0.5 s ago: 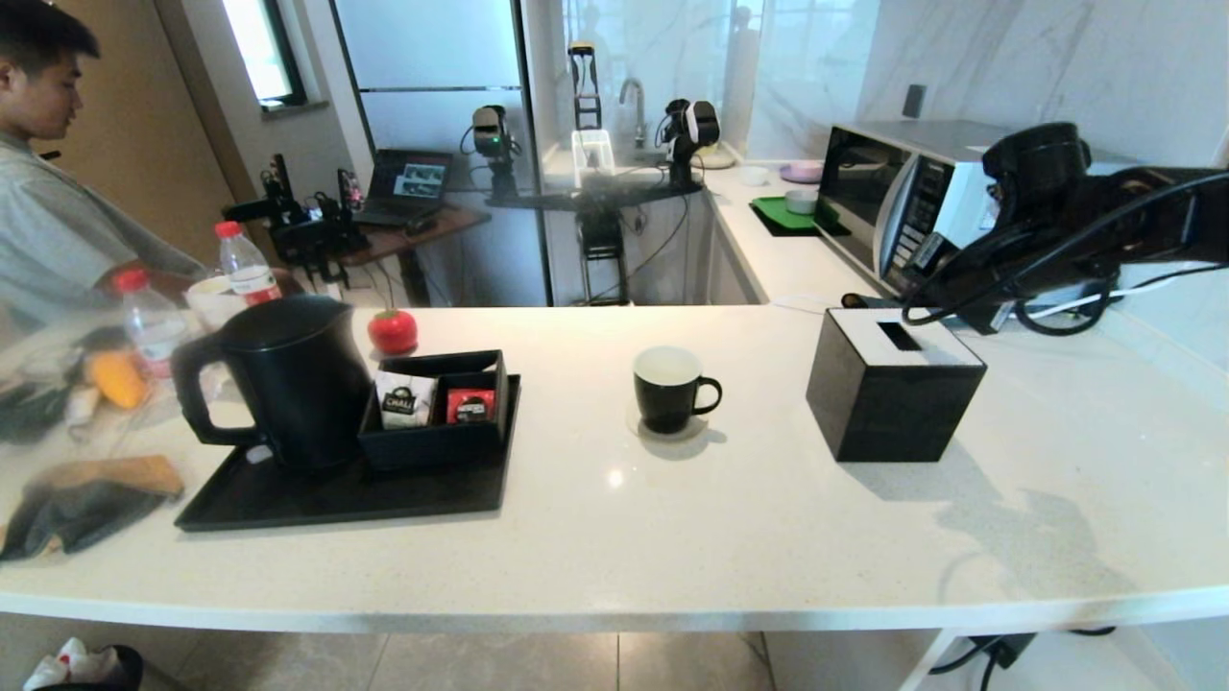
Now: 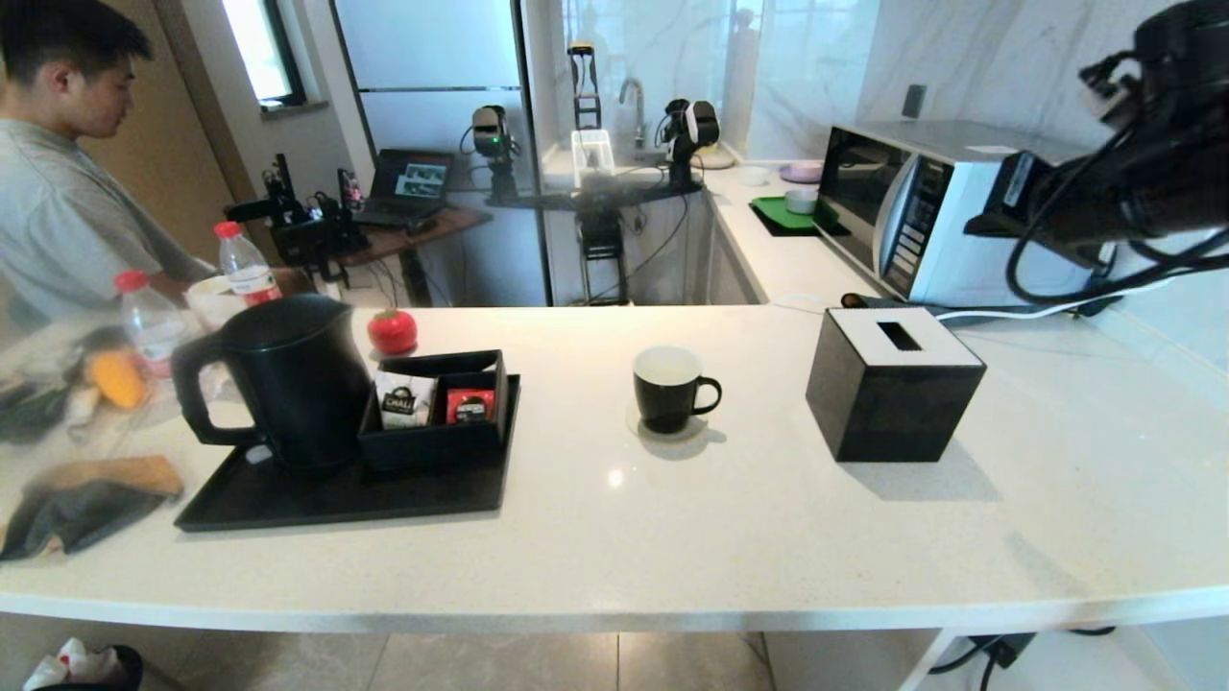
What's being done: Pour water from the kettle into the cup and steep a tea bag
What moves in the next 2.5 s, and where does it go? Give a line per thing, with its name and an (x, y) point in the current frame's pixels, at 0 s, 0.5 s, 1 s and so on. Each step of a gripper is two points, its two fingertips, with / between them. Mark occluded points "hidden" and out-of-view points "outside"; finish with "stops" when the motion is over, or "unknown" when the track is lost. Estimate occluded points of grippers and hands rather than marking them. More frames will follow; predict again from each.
robot's right gripper: (976, 208)/(978, 209) (1146, 240)/(1148, 240) outside outside outside outside

